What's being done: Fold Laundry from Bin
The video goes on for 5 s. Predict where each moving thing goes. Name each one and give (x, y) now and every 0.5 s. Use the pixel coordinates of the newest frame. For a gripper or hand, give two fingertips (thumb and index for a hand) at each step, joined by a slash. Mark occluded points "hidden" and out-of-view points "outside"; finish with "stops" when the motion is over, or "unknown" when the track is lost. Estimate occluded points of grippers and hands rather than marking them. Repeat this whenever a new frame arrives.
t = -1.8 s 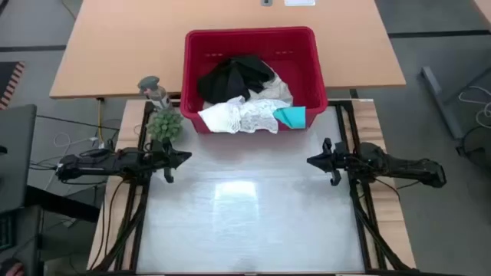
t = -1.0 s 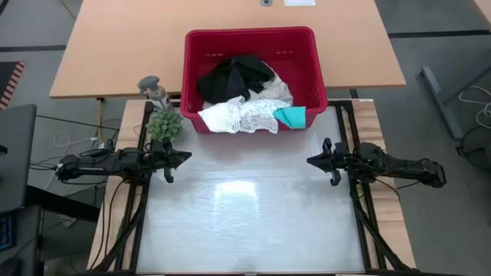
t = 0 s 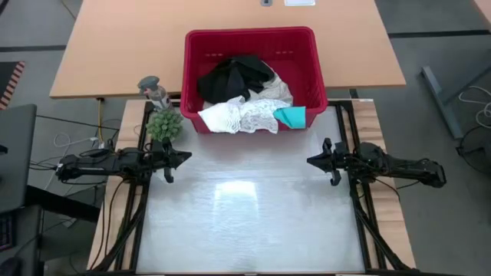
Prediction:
robot's left gripper: (192, 155)/(192, 155) (192, 155)/(192, 155) (192, 155)/(192, 155) (192, 154)/(192, 154) (192, 154)/(192, 154) (192, 153)/(192, 153) (190, 149)/(190, 149) (178, 138)/(178, 138) (158, 121)/(155, 126) (167, 106)/(164, 116) (198, 75)/(203, 84)
robot's right gripper: (306, 162)/(305, 160) (306, 162)/(305, 160) (306, 162)/(305, 160) (306, 162)/(305, 160) (306, 162)/(305, 160) (306, 162)/(306, 160) (308, 156)/(308, 155) (319, 142)/(318, 141) (337, 122)/(335, 116) (320, 99)/(321, 86) (282, 86)/(287, 73)

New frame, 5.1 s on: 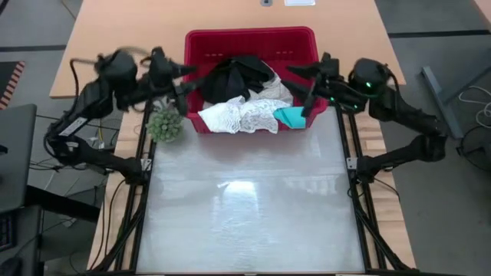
black shorts: (234, 78) (234, 78) (234, 78) (234, 78) (234, 78) (234, 76) (233, 73) (231, 70) stops
hand on the left: outside (183, 262)/(174, 257) (206, 245)/(192, 226) (204, 233)/(192, 214) (199, 226)/(190, 208) (198, 223)/(191, 206) (199, 224)/(193, 207) (197, 228)/(192, 211) (199, 232)/(194, 215) (201, 235)/(196, 218) (198, 237)/(194, 220)
hand on the right: outside outside outside outside outside outside outside (324, 270)/(331, 260) (302, 268)/(311, 258) (284, 263)/(295, 252) (290, 257)/(301, 246)
robot's left gripper: (199, 67)/(204, 76) (229, 56)/(233, 68) (225, 47)/(233, 59) (226, 54)/(231, 66) (226, 68)/(229, 80) (226, 69)/(226, 69) (226, 50)/(226, 50) (225, 38)/(225, 38) (231, 36)/(231, 36) stops
robot's right gripper: (279, 80)/(285, 67) (286, 65)/(294, 53) (280, 77)/(287, 66) (267, 84)/(274, 74) (266, 85)/(273, 75) (266, 85)/(273, 75) (272, 73)/(280, 64) (277, 69)/(284, 58) (258, 69)/(266, 61) (249, 77)/(257, 69) (259, 71)/(261, 70)

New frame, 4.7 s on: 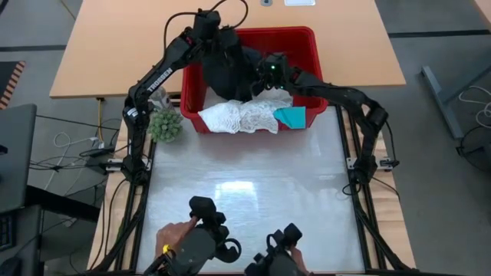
black shorts: (232, 67) (235, 67) (240, 66) (255, 59) (259, 71) (248, 118) (238, 166) (232, 202) (231, 214) (234, 199) (237, 188)
hand on the left: (201, 235)/(196, 219) (197, 239)/(193, 221) (188, 247)/(183, 229) (166, 269)/(158, 252) outside outside outside outside outside outside outside
hand on the right: (282, 259)/(293, 248) (296, 255)/(306, 245) (306, 252)/(317, 242) outside outside outside outside outside outside outside outside
robot's left gripper: (231, 37)/(231, 37) (232, 43)/(232, 43) (226, 39)/(226, 39) (219, 19)/(219, 19) (222, 25)/(222, 25) (221, 76)/(221, 76) (209, 143)/(209, 143) (191, 211)/(191, 211) (195, 170)/(195, 170) (216, 179)/(216, 179) (221, 179)/(222, 182)
robot's right gripper: (251, 76)/(260, 70) (263, 70)/(263, 70) (274, 27)/(274, 27) (292, 6)/(292, 6) (311, 14)/(311, 14) (319, 76)/(319, 76) (287, 156)/(287, 156) (268, 197)/(268, 197) (283, 152)/(283, 152) (277, 166)/(277, 165) (286, 166)/(286, 166)

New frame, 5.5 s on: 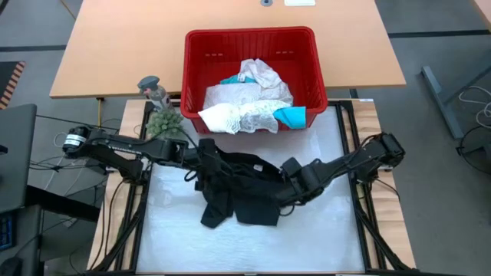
black shorts: (242, 190) (245, 192) (252, 197) (256, 200) (255, 199) (248, 194) (242, 188) (246, 191) (248, 209) (251, 228) (246, 218)
robot's left gripper: (220, 161)/(219, 175) (233, 152)/(229, 165) (243, 151)/(238, 163) (250, 154)/(245, 161) (239, 153)/(239, 153) (215, 151)/(215, 151) (199, 158)/(199, 158) (195, 157)/(195, 158) (206, 176)/(206, 176) (198, 223)/(198, 223) (187, 195)/(187, 195)
robot's right gripper: (297, 177)/(297, 177) (303, 192)/(303, 192) (310, 208)/(310, 207) (314, 215)/(314, 215) (310, 210)/(310, 209) (300, 183)/(300, 183) (299, 161)/(300, 161) (312, 142)/(312, 142) (308, 165)/(308, 165) (323, 201)/(323, 201) (297, 168)/(297, 168)

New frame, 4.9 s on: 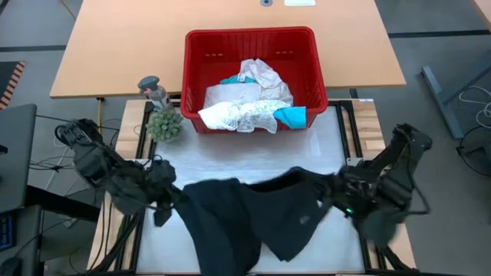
black shorts: (246, 219) (247, 214) (247, 210) (248, 203) (248, 203) (248, 203) (255, 205) (264, 207) (265, 207) stops
robot's left gripper: (188, 197)/(188, 197) (190, 187)/(190, 187) (194, 170)/(196, 177) (184, 150)/(190, 165) (201, 184)/(203, 196) (203, 196)/(207, 208) (205, 197)/(209, 209) (209, 169)/(216, 181) (200, 161)/(209, 167) (206, 173)/(215, 175) (218, 179)/(222, 179)
robot's right gripper: (303, 171)/(303, 171) (299, 163)/(299, 163) (288, 152)/(290, 151) (287, 145)/(299, 138) (291, 193)/(301, 185) (304, 207)/(313, 199) (322, 216)/(324, 214) (348, 203)/(353, 202) (328, 205)/(338, 201) (323, 211)/(333, 207) (323, 211)/(333, 206)

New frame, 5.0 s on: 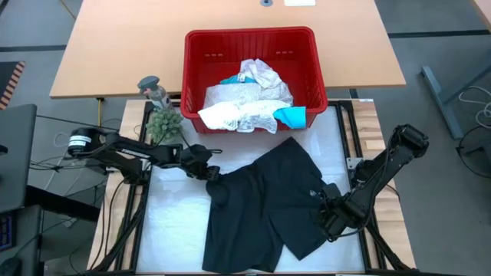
black shorts: (269, 209) (270, 207) (265, 202) (260, 196) (259, 196) (261, 201) (262, 207) (261, 206) (258, 206) stops
robot's left gripper: (217, 179)/(222, 179) (232, 167)/(232, 167) (226, 157)/(226, 157) (218, 151)/(218, 151) (215, 153)/(215, 154) (203, 163)/(203, 163) (202, 180)/(203, 181) (204, 190)/(204, 190) (201, 192)/(204, 197) (196, 198)/(202, 208) (196, 193)/(200, 201)
robot's right gripper: (323, 211)/(333, 206) (310, 207)/(319, 202) (274, 218)/(277, 207) (252, 239)/(253, 230) (231, 254)/(232, 248) (258, 254)/(259, 253) (278, 250)/(280, 247) (289, 226)/(292, 224) (291, 204)/(293, 204) (299, 211)/(301, 211) (321, 198)/(323, 197)

